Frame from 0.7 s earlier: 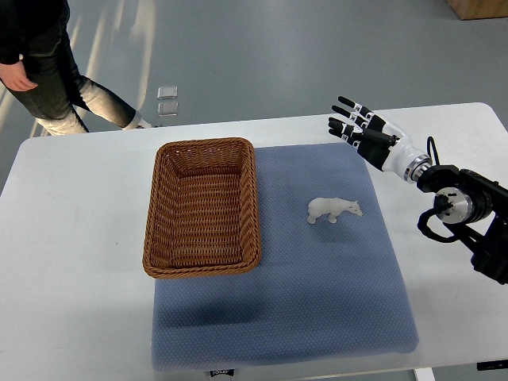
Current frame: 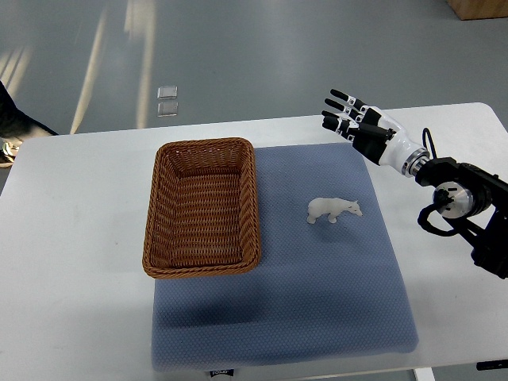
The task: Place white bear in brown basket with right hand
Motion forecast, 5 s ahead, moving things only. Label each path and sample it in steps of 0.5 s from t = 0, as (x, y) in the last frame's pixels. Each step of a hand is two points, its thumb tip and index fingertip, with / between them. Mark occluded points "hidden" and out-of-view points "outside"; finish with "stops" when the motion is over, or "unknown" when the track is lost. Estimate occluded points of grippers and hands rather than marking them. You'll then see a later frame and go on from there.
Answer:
white toy bear: (333, 209) (333, 209) (333, 209) (333, 209) (333, 209) (333, 209) (333, 209) (333, 208) (306, 190) (272, 167) (202, 188)
black and white robot hand: (324, 121)/(331, 91) (325, 138)/(327, 99) (325, 155)/(322, 106) (337, 189)/(310, 141) (331, 207)/(295, 161) (331, 219)/(293, 174) (334, 222)/(300, 184) (332, 217)/(308, 194) (304, 198)/(282, 180) (270, 176)/(248, 160) (201, 192)/(173, 172)

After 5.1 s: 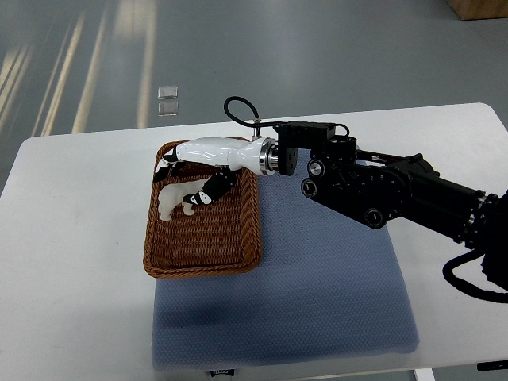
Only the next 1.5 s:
white toy bear: (184, 196) (184, 203) (184, 210) (183, 214)
black and white robot hand: (184, 199)/(154, 178) (229, 174)/(214, 153) (275, 150)/(274, 128) (302, 135)/(310, 113)

